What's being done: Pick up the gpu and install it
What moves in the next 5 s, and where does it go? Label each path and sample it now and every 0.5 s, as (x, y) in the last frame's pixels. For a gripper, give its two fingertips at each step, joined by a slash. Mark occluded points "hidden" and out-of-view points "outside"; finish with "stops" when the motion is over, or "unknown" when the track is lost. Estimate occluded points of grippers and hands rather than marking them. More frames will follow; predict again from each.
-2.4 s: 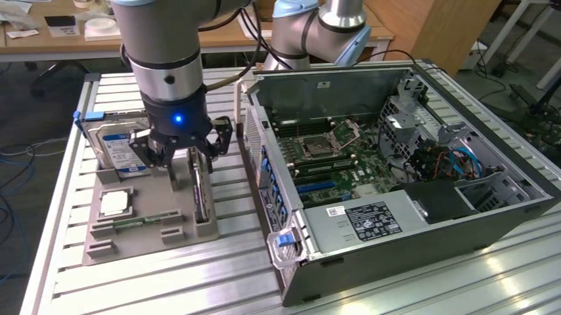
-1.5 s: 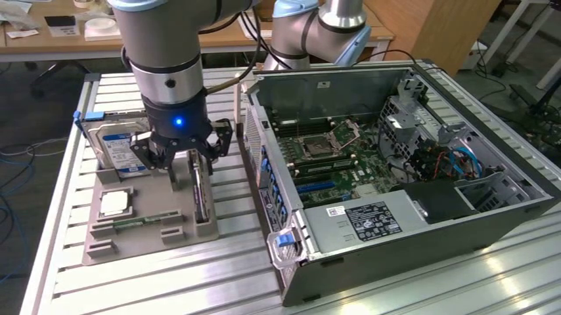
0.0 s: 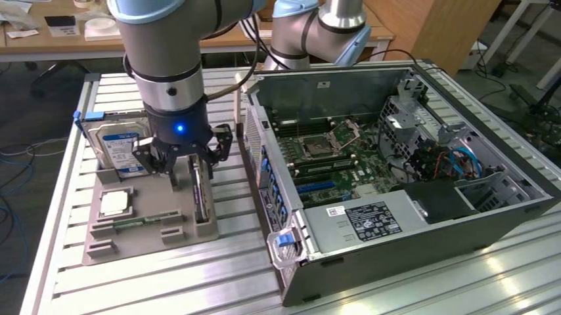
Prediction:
gripper: (209, 176)/(176, 183) (209, 177)/(176, 183) (209, 179)/(176, 185) (209, 180)/(177, 186) (209, 181)/(177, 186) (210, 183)/(178, 188) (210, 186)/(179, 190) (212, 188)/(181, 192) stops

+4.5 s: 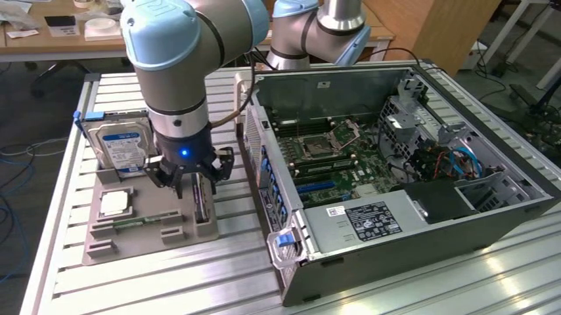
gripper: (212, 191)/(182, 195) (212, 191)/(182, 195) (212, 191)/(182, 194) (212, 190)/(182, 194) (210, 191)/(184, 194) (209, 191)/(188, 194) (209, 192)/(191, 194) (208, 192)/(192, 194) stops

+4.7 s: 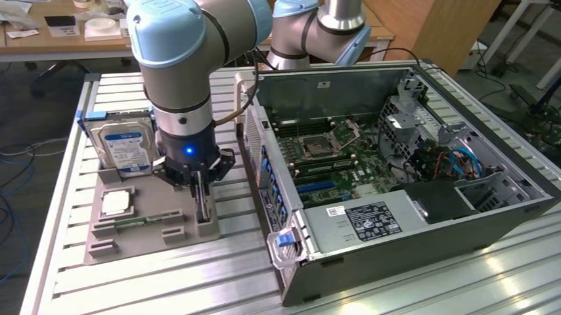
graphics card: (201, 186) (200, 185) (200, 184) (199, 182) (199, 181) (198, 179) (198, 178) (198, 176) (197, 174) stops
gripper: (205, 192)/(195, 194) (205, 192)/(195, 194) (205, 191)/(195, 193) (205, 187)/(194, 188) (204, 184)/(193, 185) (204, 181)/(193, 183) (204, 179)/(193, 180) (203, 177)/(192, 179) (203, 175)/(192, 177) stops

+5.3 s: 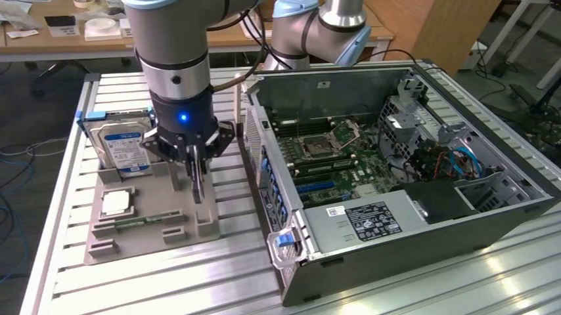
graphics card: (196, 169) (196, 168) (196, 167) (196, 166) (196, 165) (195, 164) (195, 162) (195, 160) (194, 158) stops
gripper: (202, 171)/(191, 172) (202, 170)/(191, 172) (202, 169)/(191, 170) (202, 168)/(190, 169) (202, 166)/(190, 167) (201, 165)/(190, 166) (201, 163)/(190, 164) (201, 161)/(189, 162) (200, 159)/(189, 160) stops

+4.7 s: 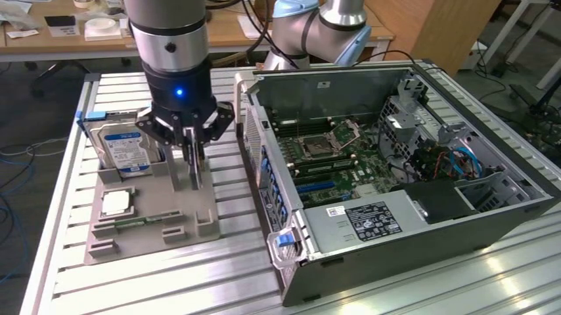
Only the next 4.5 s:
graphics card: (194, 156) (194, 154) (193, 153) (193, 151) (193, 149) (193, 148) (192, 146) (192, 145) stops
gripper: (200, 156)/(188, 157) (200, 155)/(188, 156) (200, 153)/(188, 154) (199, 151)/(187, 152) (199, 149)/(187, 150) (199, 148)/(187, 149) (198, 146)/(186, 147) (198, 144)/(186, 145) stops

